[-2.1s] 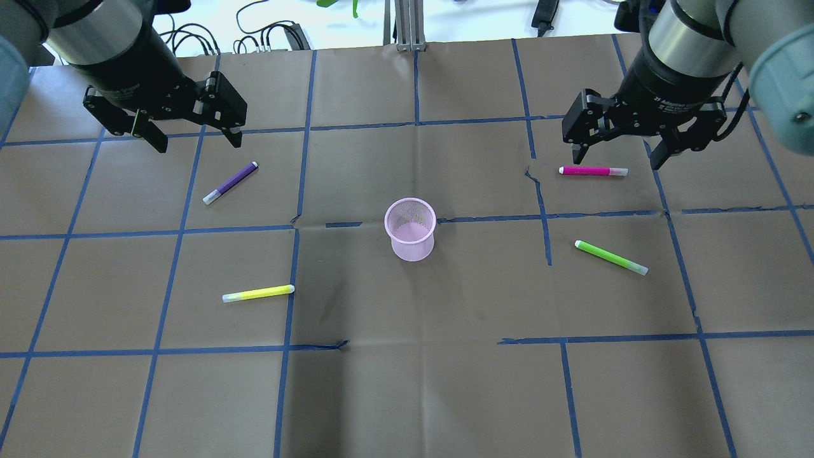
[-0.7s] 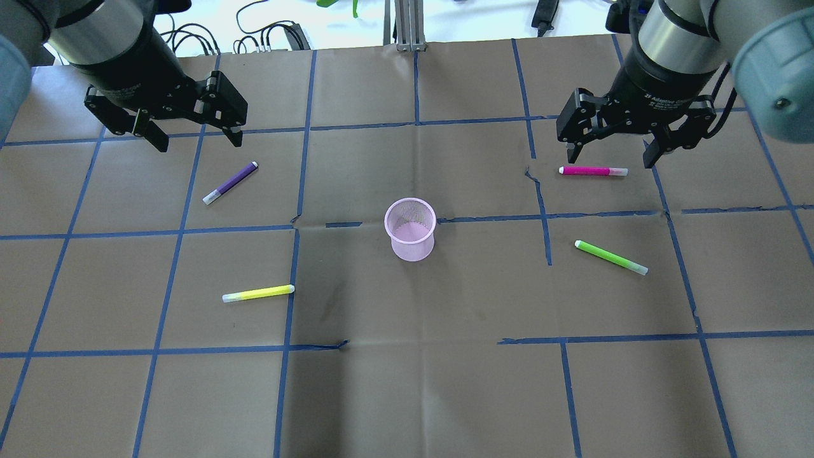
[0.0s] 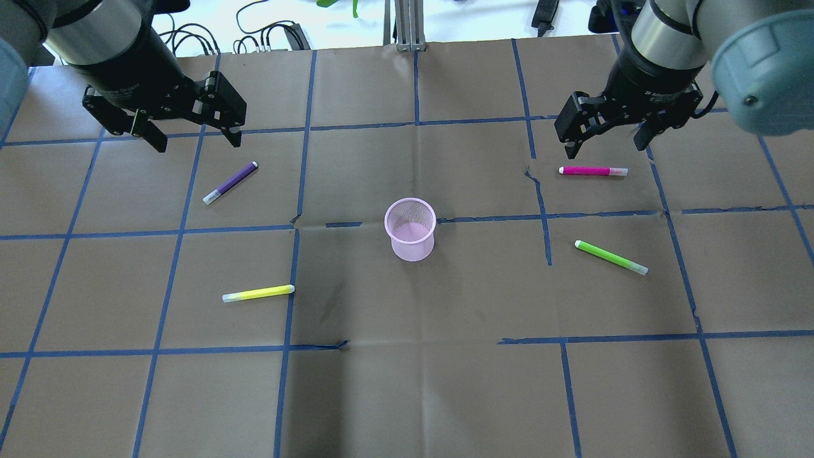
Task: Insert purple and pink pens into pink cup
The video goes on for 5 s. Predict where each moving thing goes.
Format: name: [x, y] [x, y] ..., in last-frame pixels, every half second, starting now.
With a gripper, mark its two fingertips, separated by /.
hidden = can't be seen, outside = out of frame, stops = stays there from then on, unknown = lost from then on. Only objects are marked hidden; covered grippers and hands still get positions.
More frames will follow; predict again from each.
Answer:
robot's left gripper: [169, 147]/[237, 142] [168, 147]/[235, 144] [196, 147]/[250, 160] [208, 149]/[243, 177] [223, 137]/[248, 167] [237, 129]/[259, 155] [242, 144]/[262, 168] [240, 152]/[259, 176] [240, 157]/[255, 177] [245, 167]/[250, 173] [244, 160]/[247, 165]
robot's right gripper: [572, 148]/[629, 135] [623, 133]/[661, 100] [642, 109]/[655, 64] [646, 123]/[645, 82] [641, 147]/[635, 111] [622, 165]/[617, 131] [604, 172]/[599, 140] [594, 174]/[589, 142] [586, 175]/[584, 141] [581, 180]/[580, 145] [585, 183]/[584, 148]

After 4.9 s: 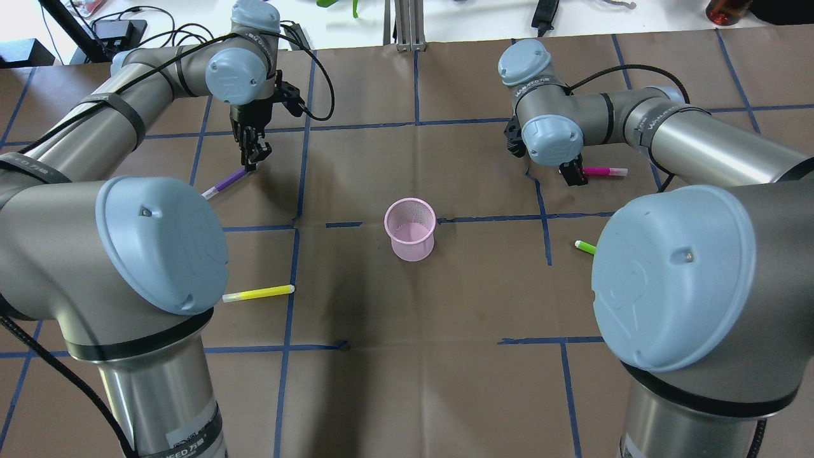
purple pen: [229, 181] [233, 158] [280, 145] [319, 145] [349, 160] [376, 181] [403, 203] [414, 214] [415, 220] stops
pink pen: [593, 170] [593, 170] [593, 170] [593, 169] [597, 153] [602, 127] [608, 102] [594, 105] [589, 126] [586, 135] [582, 138]
robot's left gripper: [245, 165]/[248, 170] [249, 139]/[253, 144] [300, 119]/[304, 125] [347, 119]/[351, 125] [378, 138]/[383, 145] [415, 146]/[420, 153] [422, 175]/[426, 182] [421, 182]/[426, 190] [410, 164]/[429, 195] [396, 139]/[421, 170] [339, 115]/[379, 134]
robot's right gripper: [584, 183]/[583, 148] [588, 184]/[585, 149] [589, 182]/[585, 153] [589, 172]/[588, 164] [588, 167]/[587, 160] [599, 139]/[598, 132] [610, 103]/[610, 95] [591, 105]/[590, 97] [582, 130]/[581, 122] [584, 137]/[583, 129] [579, 140]/[578, 132]

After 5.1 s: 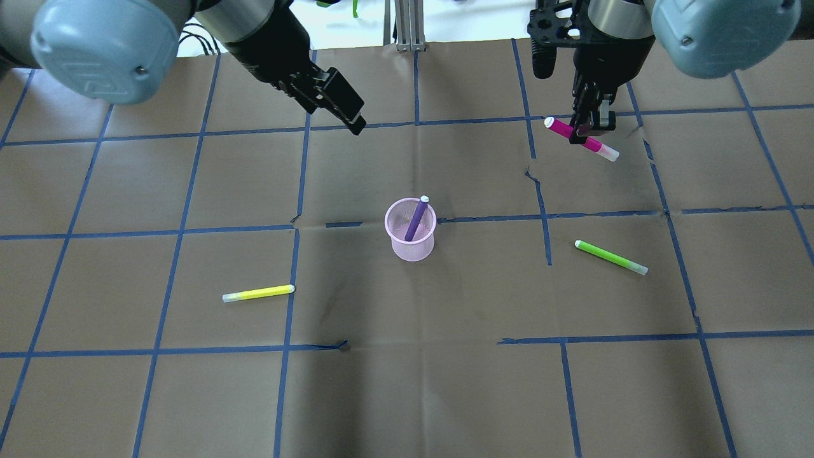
pink pen: [581, 139] [522, 156] [463, 174] [408, 190] [393, 197] [400, 207] [402, 216] [403, 221] stops
robot's left gripper: [315, 113]/[357, 131] [217, 132]/[269, 144] [163, 135]/[228, 133] [162, 138]/[229, 128] [163, 144]/[230, 134] [163, 141]/[229, 131] [159, 139]/[225, 129] stops
robot's right gripper: [576, 142]/[575, 133] [535, 162]/[535, 153] [468, 177]/[468, 168] [403, 193]/[405, 184] [385, 194]/[388, 186] [398, 208]/[400, 200] [395, 213]/[397, 205] [390, 212]/[393, 204] [379, 209]/[394, 168] [392, 170]/[419, 128] [493, 155]/[538, 126]

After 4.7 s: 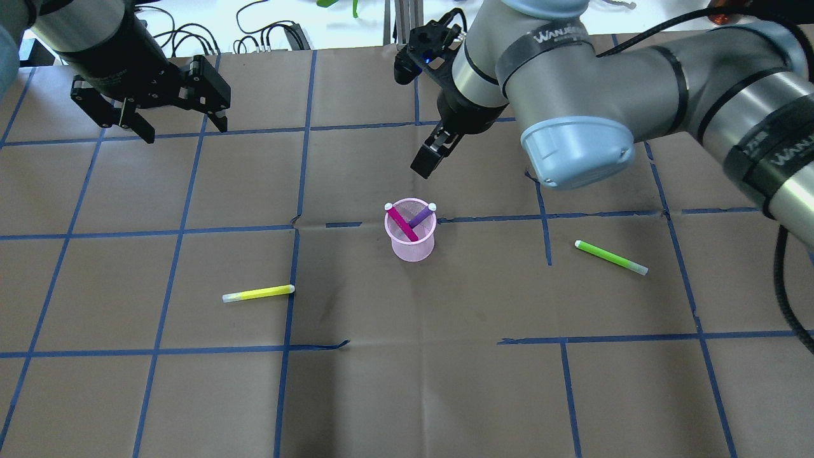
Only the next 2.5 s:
robot's right gripper: [423, 169]/[455, 131] [551, 143]/[606, 125] [603, 144]/[673, 145] [575, 144]/[646, 149] [579, 138]/[652, 141] [580, 138]/[653, 141]

